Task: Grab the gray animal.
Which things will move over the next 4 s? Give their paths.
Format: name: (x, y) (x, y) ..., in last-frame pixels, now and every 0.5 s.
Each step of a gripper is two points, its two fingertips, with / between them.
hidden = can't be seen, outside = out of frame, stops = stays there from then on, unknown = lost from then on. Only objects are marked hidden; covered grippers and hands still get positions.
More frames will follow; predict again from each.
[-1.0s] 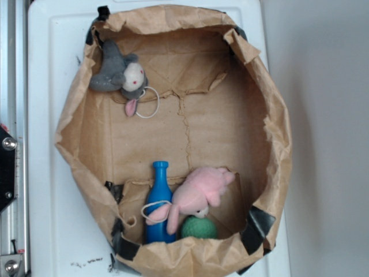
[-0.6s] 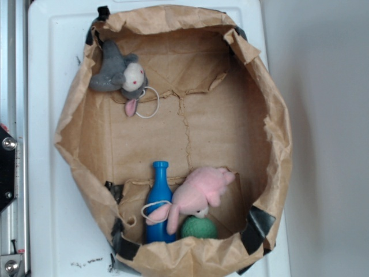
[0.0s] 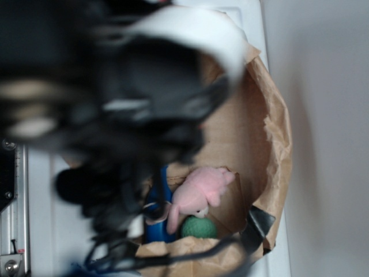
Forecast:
black robot gripper: (104, 167)/(104, 98) (140, 131)/(140, 69) (131, 107)/(131, 55) (128, 100)/(128, 51) (125, 92)/(125, 48) (135, 91)/(138, 46) (142, 94)/(146, 49) (131, 98)/(137, 56) (127, 98)/(134, 61)

